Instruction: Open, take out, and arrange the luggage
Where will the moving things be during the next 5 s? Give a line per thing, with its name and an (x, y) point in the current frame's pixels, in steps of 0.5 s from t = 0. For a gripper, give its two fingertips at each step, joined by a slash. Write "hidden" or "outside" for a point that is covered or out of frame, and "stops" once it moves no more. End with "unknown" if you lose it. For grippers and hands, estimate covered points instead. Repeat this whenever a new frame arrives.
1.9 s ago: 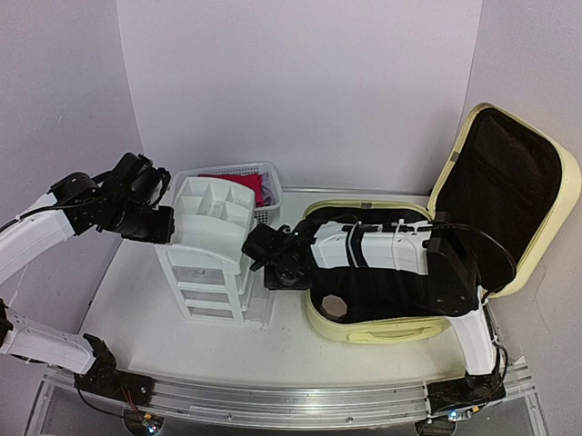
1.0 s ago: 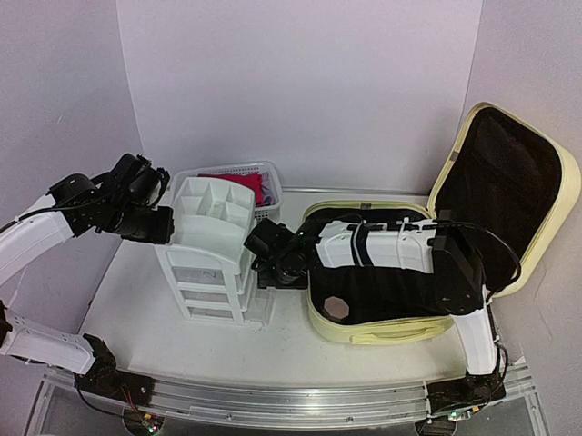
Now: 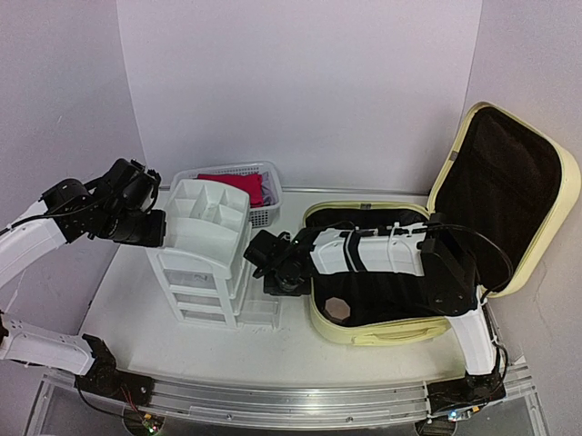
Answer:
pink octagonal compact: (337, 310) (337, 310) (337, 310) (337, 310) (337, 310) (337, 310) (337, 310) (338, 310) (340, 306) (343, 279) (278, 260)
robot's left gripper: (155, 231)/(162, 232) (155, 232)/(161, 232) (150, 232)/(163, 233) (130, 214)/(168, 216) (112, 135)/(156, 135) (129, 125)/(171, 128) (126, 125)/(168, 131) (112, 123)/(155, 123) (106, 130)/(147, 127) (104, 140)/(144, 134) (124, 165)/(159, 162)
robot's right gripper: (282, 285)/(290, 286) (263, 257)/(296, 249) (335, 266)/(371, 245) (377, 274)/(412, 258) (368, 297)/(399, 285) (328, 284)/(355, 279) (325, 313)/(352, 305) (324, 311)/(347, 302) (327, 314)/(346, 306) (338, 282)/(357, 273) (267, 265)/(283, 250)

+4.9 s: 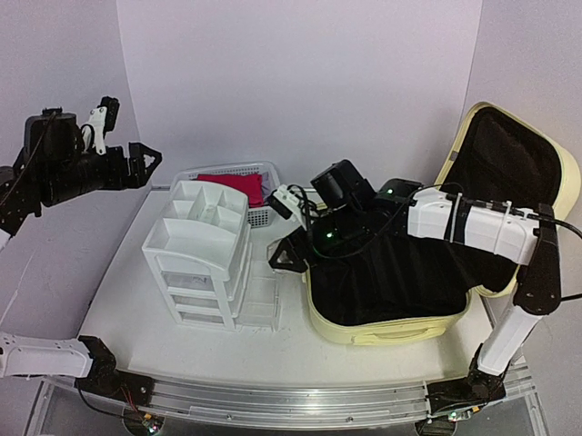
white drawer organizer: (198, 253) (198, 253) (195, 253) (195, 253) (195, 253) (195, 253) (195, 253) (191, 252) (187, 252) stops
clear plastic drawer: (253, 289) (253, 289) (249, 290) (249, 290) (249, 290) (249, 290) (249, 290) (232, 289) (214, 288) (204, 287) (204, 287)
pink octagonal compact: (280, 256) (267, 284) (261, 286) (260, 291) (257, 298) (257, 298) (257, 298) hidden hidden hidden hidden
pale yellow suitcase: (439, 237) (439, 237) (439, 237) (439, 237) (439, 237) (439, 237) (439, 237) (432, 239) (425, 241) stops
robot's left gripper: (124, 160)/(159, 157) (117, 184)/(150, 181) (113, 183)/(146, 180) (115, 184)/(148, 181) (116, 184)/(150, 181) (138, 210)/(171, 208) (145, 228)/(166, 227) (147, 235)/(164, 234) (146, 237)/(162, 236) (143, 238)/(159, 237) (153, 183)/(175, 184)
robot's right gripper: (274, 263)/(290, 249) (261, 295)/(274, 277) (253, 294)/(268, 277) (252, 295)/(268, 279) (252, 285)/(275, 266) (279, 281)/(286, 278) (282, 275)/(283, 275) (280, 284)/(281, 284) (249, 273)/(251, 274) (231, 270)/(245, 270) (234, 258)/(272, 246)

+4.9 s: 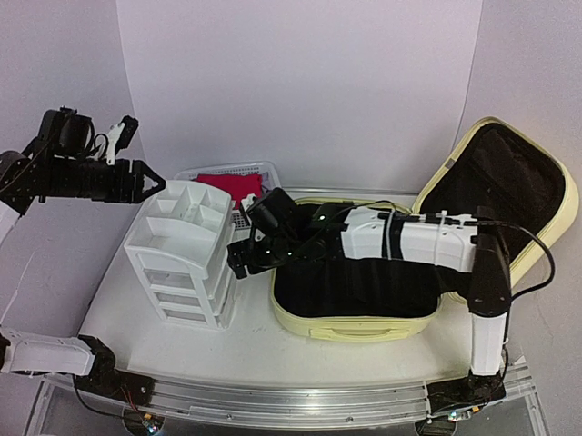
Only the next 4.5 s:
white drawer organizer: (183, 253) (183, 253) (160, 255) (138, 257) (129, 259) stops
clear plastic drawer: (204, 287) (204, 287) (181, 288) (159, 289) (150, 291) stops
robot's left gripper: (144, 187)/(166, 186) (211, 203)/(234, 214) (212, 218)/(229, 228) (164, 225)/(180, 234) (161, 192)/(183, 203) (210, 268)/(214, 272) (194, 286)/(198, 291) (177, 281)/(182, 288) (206, 233)/(229, 247) (79, 83)/(110, 87)
robot's right gripper: (231, 263)/(267, 251) (290, 258)/(328, 239) (307, 265)/(346, 246) (307, 265)/(346, 246) (305, 266)/(344, 248) (312, 267)/(351, 250) (313, 267)/(352, 250) (314, 268)/(353, 251) (336, 259)/(375, 239) (442, 167)/(479, 151)

